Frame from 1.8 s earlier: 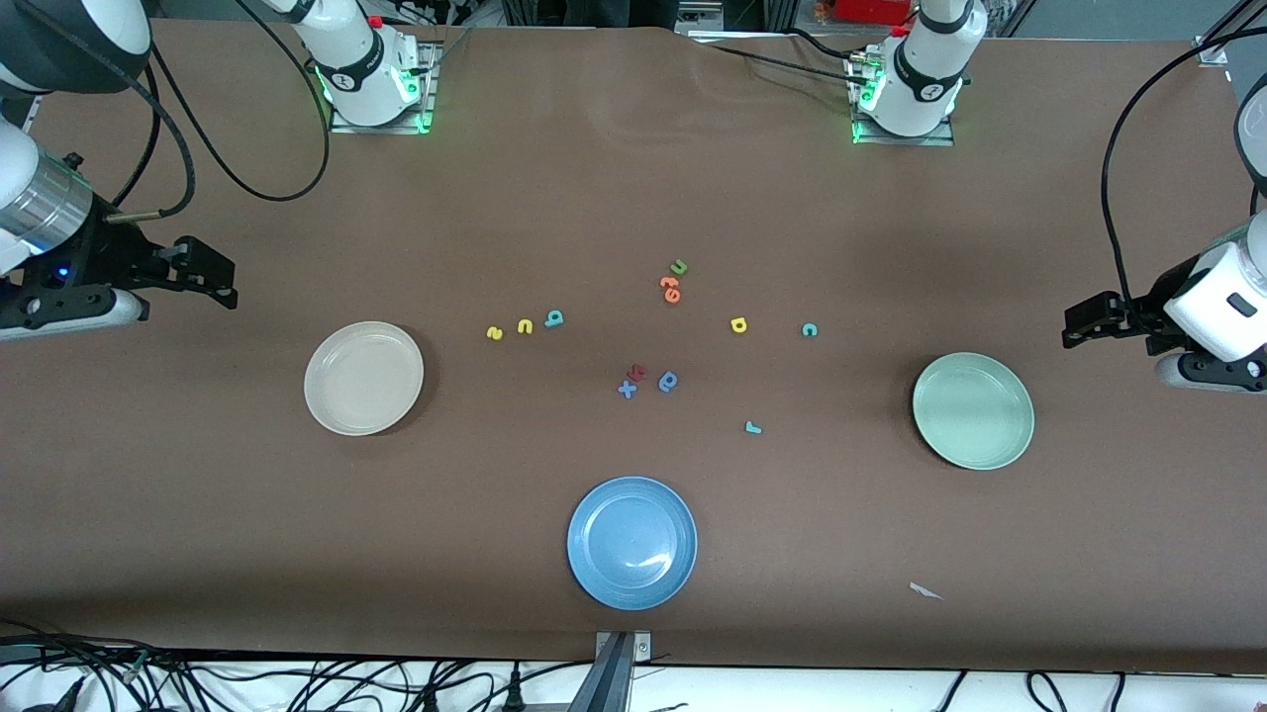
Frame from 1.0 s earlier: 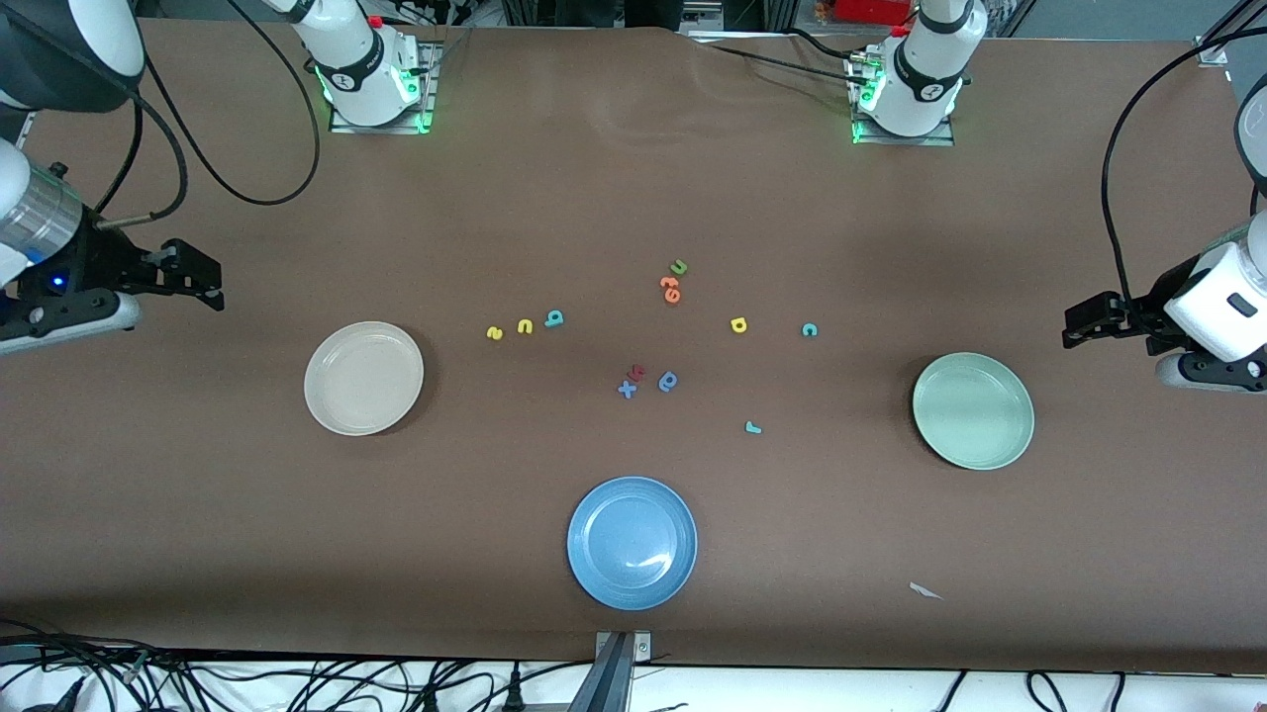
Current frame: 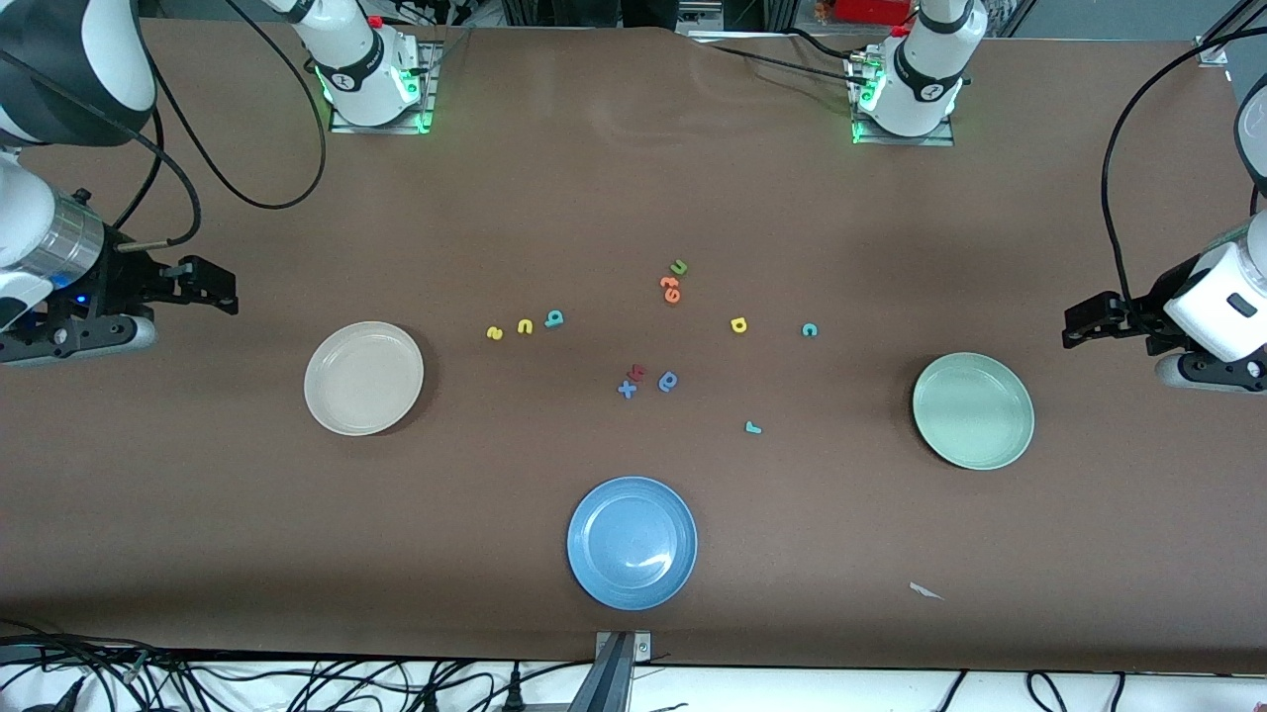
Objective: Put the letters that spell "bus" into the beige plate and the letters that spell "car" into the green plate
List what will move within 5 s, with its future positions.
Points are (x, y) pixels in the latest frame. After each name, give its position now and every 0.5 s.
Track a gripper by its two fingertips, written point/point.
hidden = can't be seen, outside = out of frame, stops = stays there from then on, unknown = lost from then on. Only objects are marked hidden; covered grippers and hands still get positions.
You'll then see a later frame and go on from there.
robot's left gripper: (1067, 340)/(1145, 347) (1067, 340)/(1144, 347) (1067, 340)/(1144, 347) (1065, 341)/(1142, 348) (1064, 342)/(1141, 349) (1062, 342)/(1139, 349) (1061, 342)/(1138, 349) (1060, 342)/(1137, 349) (1060, 342)/(1137, 349) (1060, 342)/(1137, 349) (1036, 355)/(1106, 363)
robot's right gripper: (155, 317)/(231, 306) (144, 260)/(222, 253) (144, 246)/(221, 239) (136, 242)/(213, 236) (127, 241)/(204, 237) (123, 242)/(200, 239) (110, 248)/(184, 248) (116, 231)/(190, 230) (114, 223)/(188, 221) (119, 229)/(192, 227) (113, 240)/(188, 237)

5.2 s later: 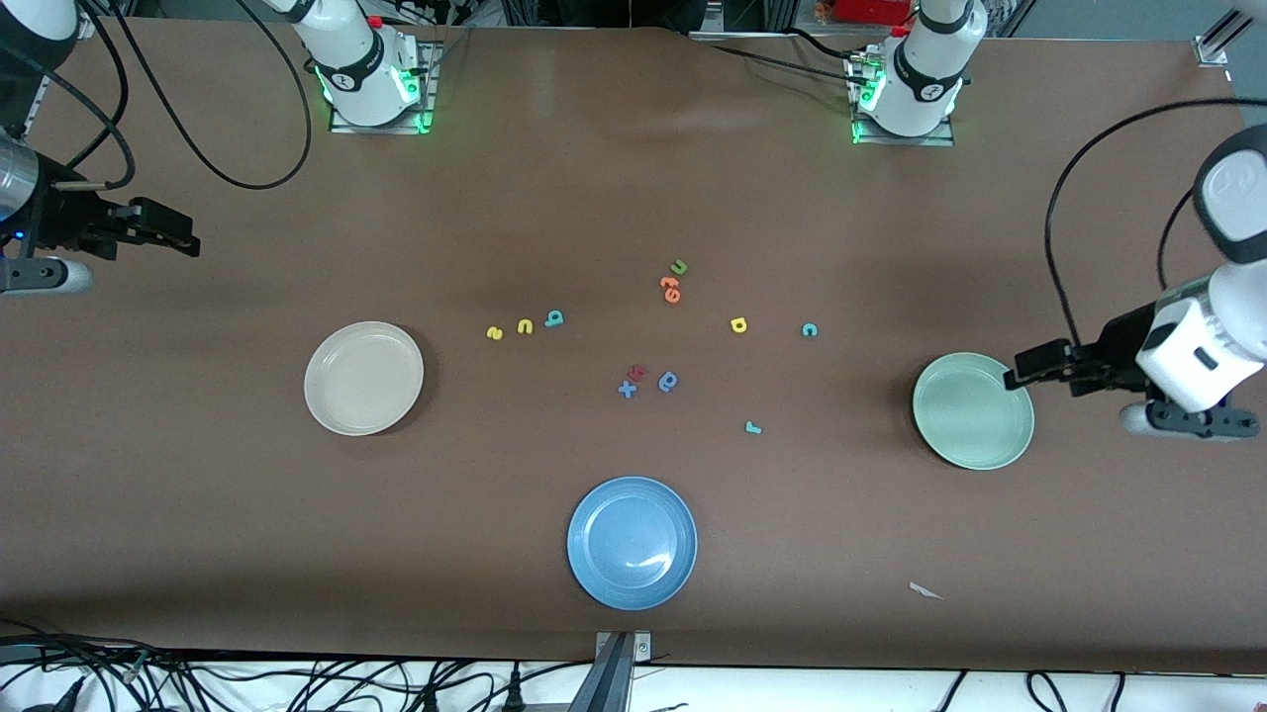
robot's left gripper: (1007, 382)/(1068, 388) (924, 401)/(981, 409) (835, 387)/(893, 398) (793, 375)/(847, 388) (785, 339)/(834, 354) (786, 326)/(832, 339) (790, 323)/(828, 333) (795, 326)/(816, 332) (799, 328)/(815, 332) (809, 339)/(824, 343) (851, 368)/(867, 372)
robot's right gripper: (119, 252)/(194, 249) (140, 277)/(216, 271) (207, 317)/(275, 313) (335, 343)/(397, 346) (408, 339)/(465, 342) (450, 337)/(503, 340) (469, 335)/(518, 335) (468, 332)/(517, 330) (459, 334)/(507, 331) (470, 338)/(504, 335) (478, 340)/(503, 338)

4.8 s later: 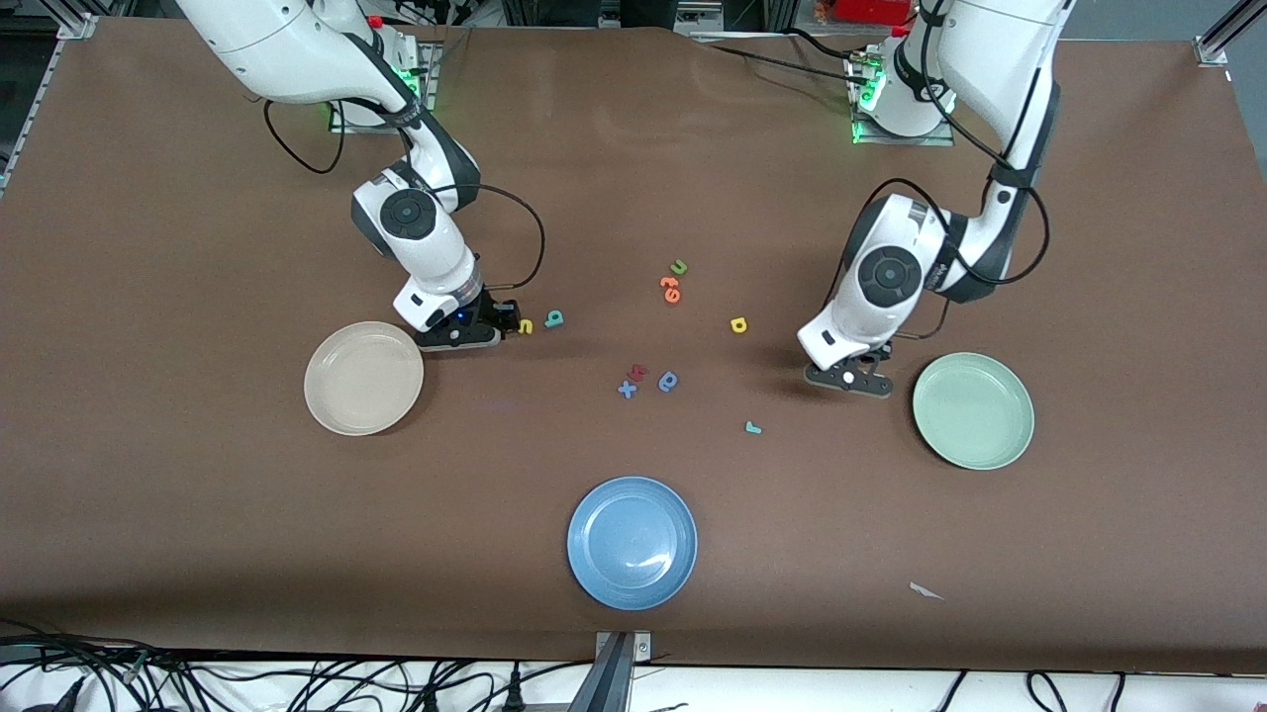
yellow letter a: (738, 324) (738, 324) (738, 324) (738, 324) hidden hidden hidden hidden hidden hidden (917, 417)
robot's left gripper: (827, 356)/(843, 359) (931, 389)/(946, 397) (924, 406)/(958, 431) (777, 382)/(829, 393) (718, 337)/(767, 340) (714, 315)/(753, 315) (721, 319)/(754, 318) (725, 324)/(749, 322) (728, 324)/(742, 323) (757, 349)/(772, 348) (857, 396)/(873, 398)
robot's right gripper: (476, 339)/(503, 337) (485, 338)/(503, 338) (483, 340)/(500, 340) (430, 345)/(445, 344) (370, 361)/(386, 359) (351, 363)/(391, 356) (419, 340)/(472, 340) (501, 323)/(551, 325) (497, 328)/(545, 330) (501, 330)/(543, 331) (509, 332)/(537, 332)

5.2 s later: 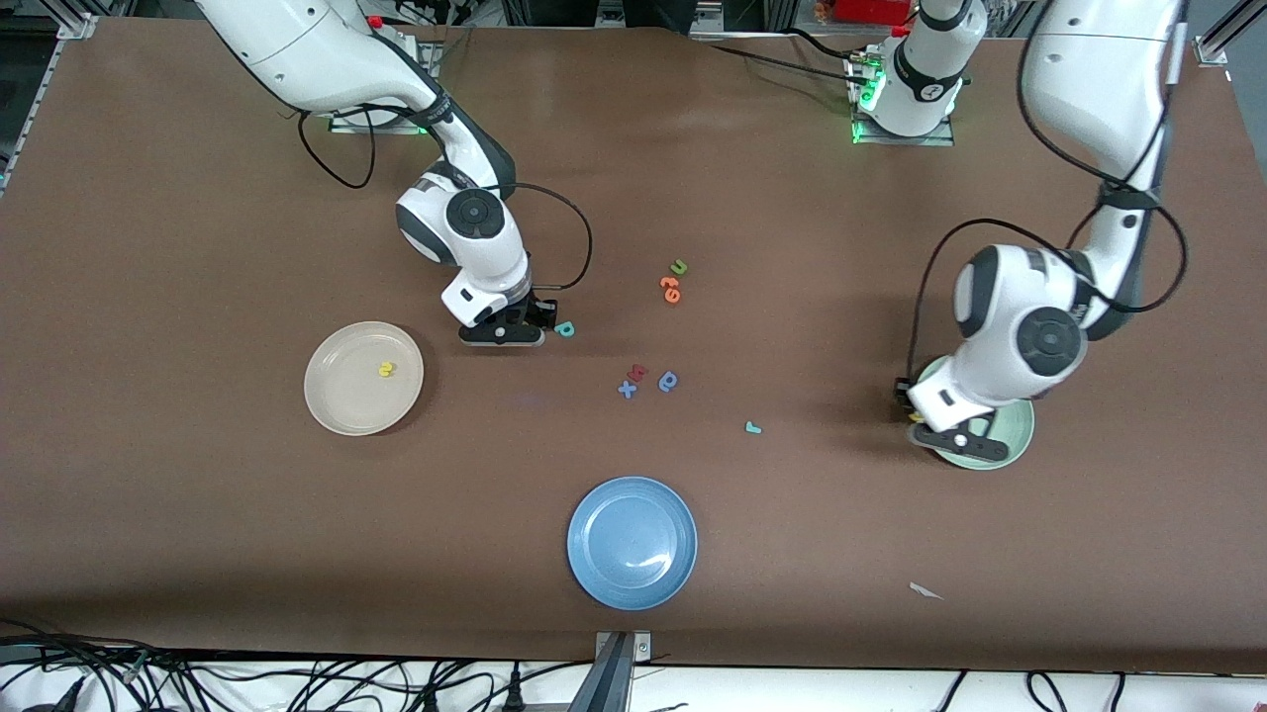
yellow letter a: (917, 417) hidden hidden (964, 429) stops
robot's left gripper: (908, 408)/(924, 412) (951, 426)/(980, 439) (828, 438)/(881, 440) (743, 429)/(792, 417) (731, 431)/(775, 419) (742, 432)/(769, 424) (736, 427)/(760, 419) (743, 426)/(756, 422) (745, 426)/(754, 423) (747, 427)/(756, 424) (805, 435)/(815, 433)
robot's right gripper: (512, 332)/(535, 333) (515, 333)/(532, 333) (431, 354)/(450, 352) (355, 365)/(381, 360) (362, 359)/(407, 353) (476, 333)/(518, 333) (543, 320)/(584, 324) (541, 327)/(581, 332) (545, 327)/(584, 332) (554, 331)/(577, 334) (548, 340)/(567, 343)

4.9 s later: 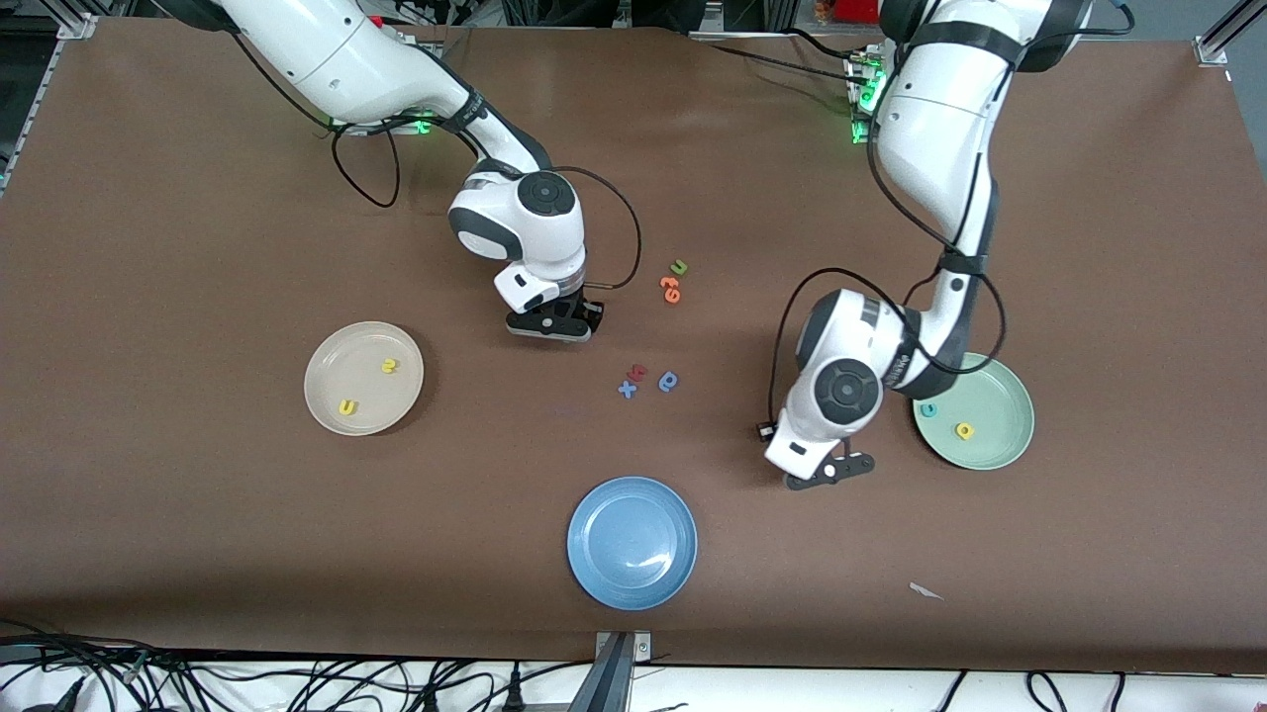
teal letter b: hidden (523, 348) hidden (398, 378) stops
robot's left gripper: (785, 431)/(794, 428) (916, 440)/(926, 441) (968, 430)/(993, 439) (971, 432)/(1032, 452) (980, 428)/(1049, 432) (985, 427)/(1052, 424) (1075, 379)/(1154, 372) (1071, 313)/(1150, 306) (1059, 304)/(1136, 296) stops
robot's right gripper: (553, 335)/(575, 338) (507, 347)/(527, 348) (381, 363)/(404, 361) (358, 363)/(392, 359) (345, 361)/(403, 355) (344, 339)/(406, 338) (249, 313)/(318, 306) (156, 266)/(222, 257) (155, 246)/(221, 240) (123, 226)/(199, 220) (120, 227)/(196, 222)

